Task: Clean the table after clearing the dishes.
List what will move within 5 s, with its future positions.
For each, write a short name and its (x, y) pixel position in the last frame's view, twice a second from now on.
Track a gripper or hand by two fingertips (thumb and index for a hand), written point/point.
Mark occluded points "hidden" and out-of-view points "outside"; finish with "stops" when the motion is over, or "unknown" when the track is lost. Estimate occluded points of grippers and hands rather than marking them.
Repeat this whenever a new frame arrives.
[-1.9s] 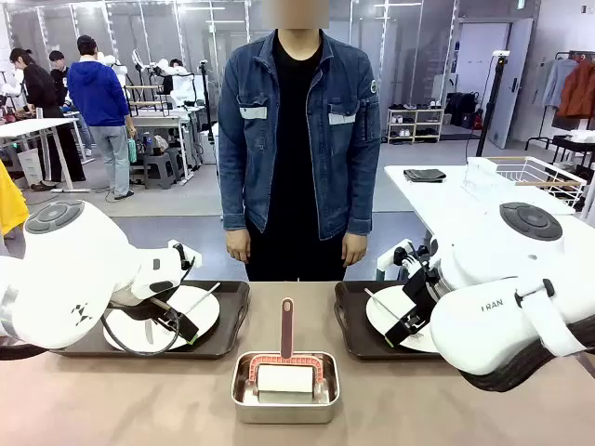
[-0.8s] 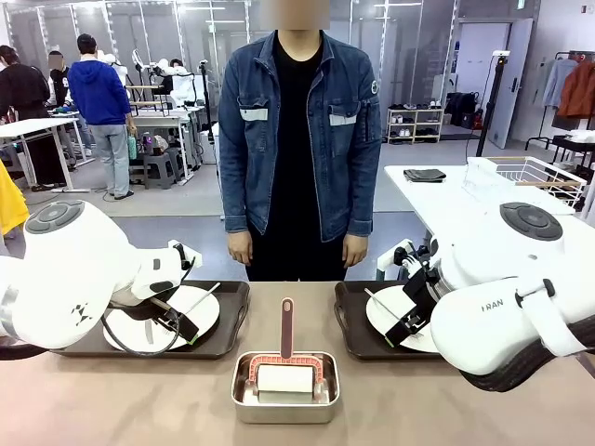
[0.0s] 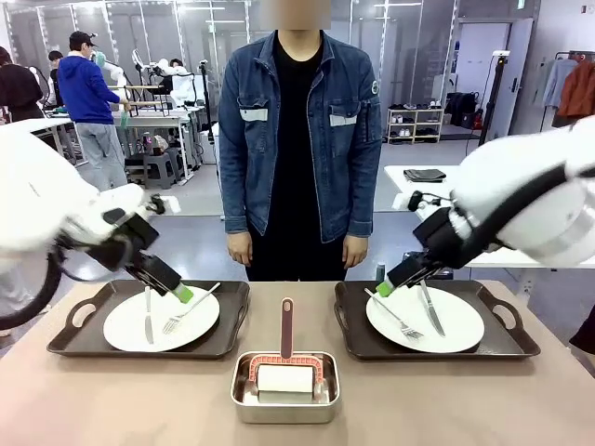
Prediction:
dark serving tray: (435, 319) (435, 319) (435, 319) (435, 319) (435, 319) (435, 319) (435, 319) (435, 319) (431, 312) (433, 279) (439, 232)
white plate: (425, 319) (425, 319) (425, 319) (425, 319) (425, 319) (425, 319) (425, 319) (425, 319) (421, 312) (426, 276) (435, 229)
metal fork: (395, 315) (395, 315) (395, 315) (395, 315) (395, 315) (395, 315) (395, 315) (395, 315) (394, 311) (411, 280) (427, 232)
metal table knife: (431, 307) (431, 307) (431, 307) (431, 307) (431, 307) (431, 307) (431, 307) (431, 307) (426, 300) (427, 268) (436, 224)
hand on the left: (251, 261)/(248, 266) (251, 261)/(248, 266) (251, 261)/(248, 266) (253, 260)/(250, 266) (264, 260)/(261, 265) (281, 259)/(279, 267) (298, 256)/(302, 265) (334, 290)/(329, 313) (353, 302)/(346, 330) (391, 274)/(387, 303) (433, 229)/(432, 251)
hand on the right: (343, 262)/(345, 269) (343, 262)/(345, 269) (343, 262)/(345, 269) (344, 262)/(346, 269) (357, 260)/(359, 267) (386, 258)/(384, 267) (456, 244)/(459, 253) (480, 276)/(488, 285) (480, 281)/(490, 286) (450, 242)/(459, 246) (430, 200)/(438, 203)
robot's left gripper: (192, 304)/(171, 294) (144, 261)/(150, 275) (50, 262)/(65, 285) outside outside stops
robot's right gripper: (405, 287)/(380, 295) (418, 284)/(411, 265) (506, 299)/(509, 270) outside outside stops

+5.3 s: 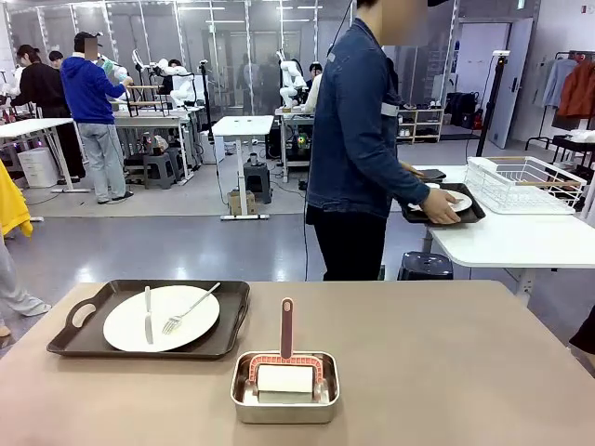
hand on the left: (458, 202)/(459, 220) (467, 195)/(468, 209) (463, 196)/(461, 208) (458, 191)/(453, 201) (455, 192)/(450, 200) (447, 187)/(442, 195) (437, 180)/(433, 188) (434, 177)/(434, 183) outside outside outside
robot's right gripper: outside (463, 215)/(450, 210) (354, 245)/(347, 263) (304, 265)/(309, 290) (279, 278)/(288, 300) (280, 274)/(286, 295) (278, 275)/(284, 296) (280, 283)/(284, 303) (286, 306)/(289, 324) (285, 310)/(288, 326) (286, 322)/(287, 326)

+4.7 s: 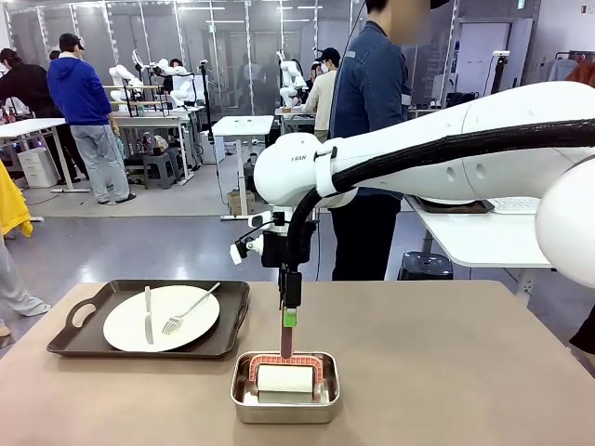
metal table knife: hidden hidden hidden hidden (443, 194) (443, 194) hidden hidden (439, 145) (441, 146) (443, 151)
pink lint roller: (286, 359) (286, 359) (287, 360) (317, 338) (348, 316) (366, 310) (371, 313) (374, 320) (369, 329) (365, 337) (371, 344)
dark gray cloth: hidden hidden hidden hidden hidden hidden hidden (427, 140) (430, 144) (436, 148) (441, 151)
hand on the left: outside outside outside outside (486, 159)/(482, 168) outside outside outside outside outside (440, 155)/(437, 166)
robot's right gripper: (285, 311)/(288, 326) (285, 323)/(286, 326) (289, 329)/(290, 332) (292, 317)/(292, 319) (349, 278)/(345, 281) (391, 284)/(383, 284) (390, 284)/(382, 284) (399, 298)/(390, 296) (392, 311)/(384, 307) (384, 318)/(376, 314) (394, 328)/(386, 324)

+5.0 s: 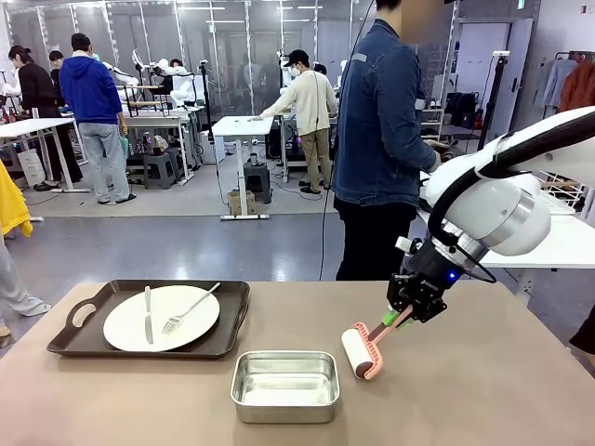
white plate: (445, 195) (445, 195) (445, 195) (445, 195) (445, 195) (445, 195) (440, 183) (447, 177) (451, 174) (453, 153) hidden
metal table knife: (443, 151) (441, 149) (476, 131) (482, 152) (485, 166) (484, 167) (484, 167) (484, 167) (484, 167) (484, 167) hidden
pink lint roller: (371, 344) (412, 342) (456, 341) (500, 342) (538, 332) (551, 315) (554, 311) (555, 311) (551, 306) (477, 281) (380, 277)
dark gray cloth: (441, 151) (439, 142) (428, 153) (424, 155) (423, 157) (430, 154) (440, 155) (443, 160) (455, 163) (458, 150) hidden
hand on the left: (440, 155)/(437, 166) (438, 157)/(436, 167) (470, 138)/(469, 147) (482, 150)/(481, 159) (484, 161)/(483, 171) (464, 182)/(464, 194) (444, 178)/(444, 188) (444, 169)/(442, 179) (449, 166)/(446, 177) (469, 156)/(471, 165) outside
hand on the right: (436, 142)/(444, 147) (429, 134)/(437, 138) outside outside outside outside (427, 147)/(434, 153) (429, 150)/(436, 156) (437, 155)/(446, 160) (441, 144)/(450, 147) outside
robot's right gripper: (394, 328)/(386, 324) (431, 327)/(423, 323) (478, 328)/(470, 324) (519, 330)/(511, 326) (574, 323)/(565, 319) (593, 298)/(584, 294) (592, 300)/(583, 297) (593, 299)/(585, 295) (593, 299)/(584, 295) (511, 252)/(505, 254) (398, 247)/(397, 254)

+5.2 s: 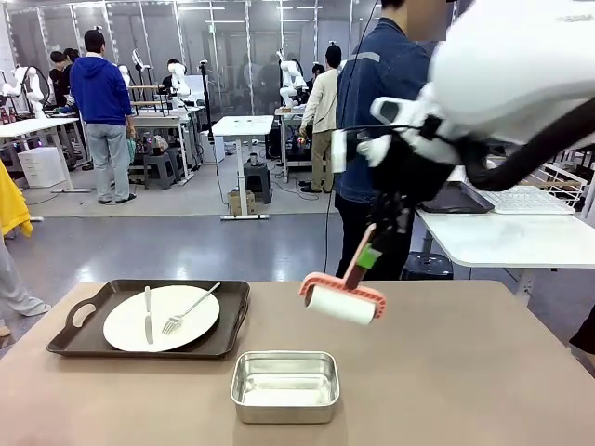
pink lint roller: (348, 285) (295, 308) (294, 313) (293, 317) (288, 331) (280, 350) (282, 354) stops
hand on the left: outside (545, 144)/(556, 155) (477, 178)/(479, 188) (408, 212)/(402, 221) (384, 225)/(375, 232) (389, 224)/(383, 230) (371, 226)/(367, 231) (316, 238)/(314, 244) (249, 253)/(247, 260) (258, 251)/(255, 258) (257, 261)/(254, 267)
hand on the right: outside outside outside outside outside outside outside outside (354, 238)/(354, 245) (358, 256)/(359, 262) (364, 274)/(366, 280)
robot's right gripper: (365, 255)/(365, 263) (304, 276)/(304, 284) (300, 281)/(300, 289) (300, 280)/(300, 289) (284, 304)/(284, 312) (280, 320)/(280, 327) (282, 326)/(282, 332) (284, 317)/(282, 336) (287, 306)/(285, 330) stops

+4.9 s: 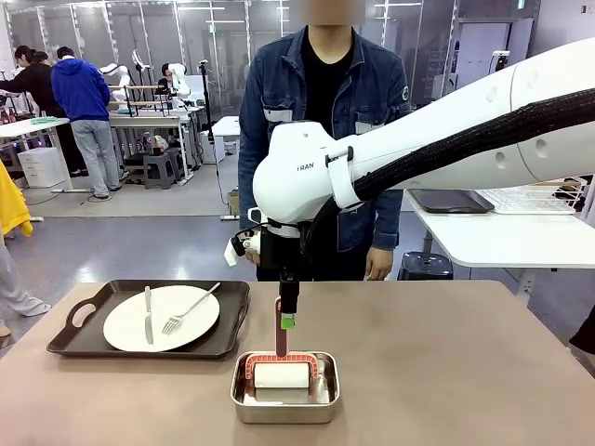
hand on the left: (261, 259)/(258, 266) (243, 266)/(240, 272) (237, 272)/(233, 277) (242, 273)/(238, 278) (245, 273)/(242, 279) (245, 272)/(242, 278) (245, 271)/(241, 277) (239, 271)/(236, 277) (210, 271)/(206, 277) (145, 274)/(137, 282) (95, 283)/(84, 297)
hand on the right: (367, 274)/(369, 281) (352, 273)/(353, 279) (337, 275)/(338, 281) (342, 273)/(344, 280) (344, 273)/(346, 280) (343, 273)/(345, 279) (343, 272)/(345, 279) (338, 272)/(341, 279) (318, 272)/(320, 279) (281, 272)/(281, 284) (251, 292)/(256, 316)
robot's right gripper: (289, 304)/(286, 327) (289, 304)/(286, 327) (292, 300)/(288, 322) (339, 273)/(325, 282) (407, 282)/(401, 274) (498, 287)/(502, 270) (582, 315)/outside (589, 315)/outside stops

